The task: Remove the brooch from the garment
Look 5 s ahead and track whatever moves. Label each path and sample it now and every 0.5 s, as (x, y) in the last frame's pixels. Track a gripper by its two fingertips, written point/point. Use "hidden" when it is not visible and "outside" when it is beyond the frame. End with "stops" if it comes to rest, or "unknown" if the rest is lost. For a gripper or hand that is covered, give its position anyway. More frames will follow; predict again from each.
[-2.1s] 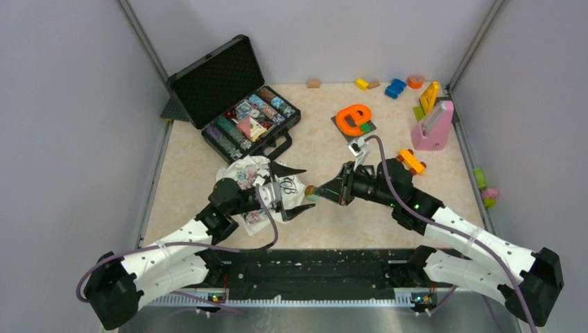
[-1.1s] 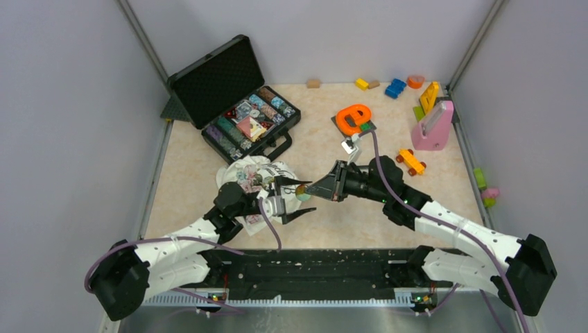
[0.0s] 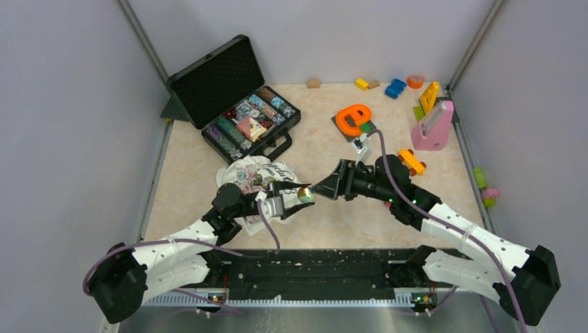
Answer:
small black square display box: hidden hidden (365, 175) (361, 175) (351, 175) (345, 176) (344, 176) (343, 176) (342, 177) (337, 181) (335, 187)
robot's right gripper: (312, 187)/(322, 187) (353, 169)/(378, 170) (362, 167)/(385, 172) (341, 175)/(360, 180) (336, 167)/(357, 165) (339, 171)/(359, 168) (331, 176)/(351, 168) (331, 181)/(349, 169) (332, 182)/(350, 171) (329, 182)/(343, 173) (327, 194)/(341, 191)

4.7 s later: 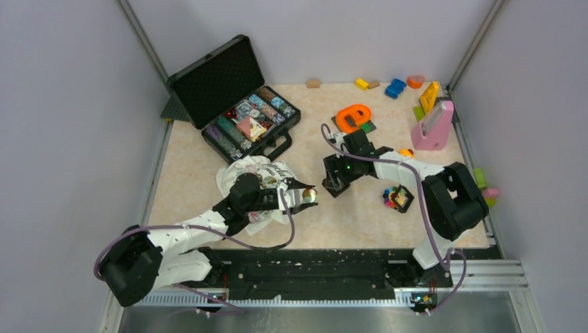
small black square display box: (335, 184) (335, 190) (335, 195) (334, 198) (333, 199) stops
robot's left gripper: (316, 189)/(318, 203) (321, 190)/(322, 203) (322, 193)/(324, 205) (324, 193)/(325, 204) (320, 194)/(322, 205) (320, 188)/(323, 200) (325, 190)/(327, 202) (328, 190)/(330, 201) stops
robot's right gripper: (327, 185)/(342, 179) (328, 197)/(341, 196) (328, 194)/(341, 195) (330, 188)/(343, 190) (330, 188)/(340, 192) (330, 188)/(340, 192) (329, 188)/(339, 193) stops

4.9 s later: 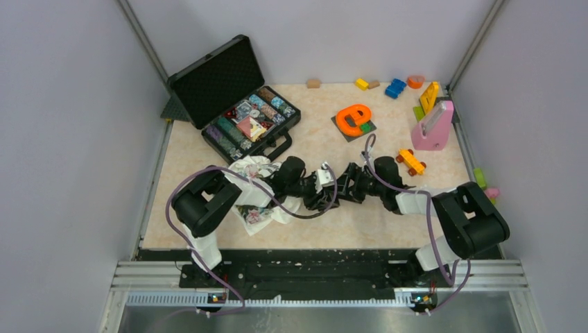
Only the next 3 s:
round multicoloured brooch: hidden hidden hidden (347, 184) (366, 174) (370, 173) (370, 173)
small black square display box: (329, 199) (329, 199) (332, 196) (348, 184) (366, 174) (371, 173) (371, 173)
robot's left gripper: (328, 194)/(331, 204) (329, 193)/(332, 206) (325, 189)/(329, 206) (313, 178)/(320, 195) (298, 165)/(311, 180) (253, 147)/(275, 156) (199, 174)/(222, 169)
robot's right gripper: (326, 189)/(335, 195) (327, 189)/(336, 195) (329, 187)/(339, 192) (341, 174)/(355, 178) (363, 169)/(381, 172) (370, 151)/(396, 153) (395, 159)/(421, 162)

